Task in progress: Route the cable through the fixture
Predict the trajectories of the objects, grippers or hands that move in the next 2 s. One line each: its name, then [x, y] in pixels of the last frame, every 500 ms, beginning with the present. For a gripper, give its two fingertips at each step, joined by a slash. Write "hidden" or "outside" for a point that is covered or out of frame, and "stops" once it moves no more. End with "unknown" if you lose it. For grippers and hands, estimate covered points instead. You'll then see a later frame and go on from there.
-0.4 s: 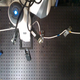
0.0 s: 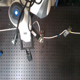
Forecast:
white cable with colored markers: [40, 32] [40, 32] [40, 33] [40, 34] [40, 34]
robot's right gripper: [30, 27]/[30, 26] [27, 30]/[26, 30] [21, 28]/[21, 28] [18, 29]/[18, 28] [17, 29]/[17, 28]

